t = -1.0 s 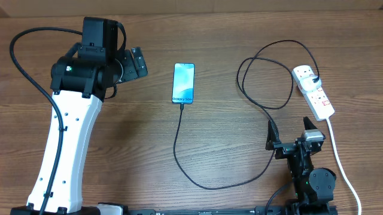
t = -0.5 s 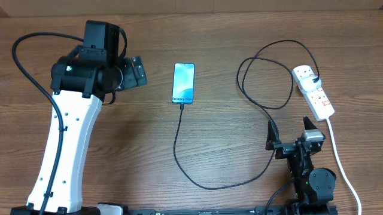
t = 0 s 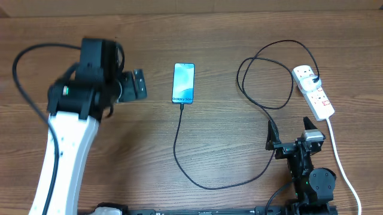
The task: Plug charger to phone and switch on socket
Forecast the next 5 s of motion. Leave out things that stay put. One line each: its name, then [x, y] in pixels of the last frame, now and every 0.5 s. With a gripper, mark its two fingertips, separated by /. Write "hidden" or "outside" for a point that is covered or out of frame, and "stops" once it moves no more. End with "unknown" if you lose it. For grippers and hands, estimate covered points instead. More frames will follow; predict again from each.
robot's left gripper: [106, 90]/[140, 84] [109, 119]/[141, 119] [116, 125]/[147, 129] [113, 122]/[145, 128] [111, 123]/[143, 128] [105, 126]/[136, 127] [101, 127]/[133, 127] stops

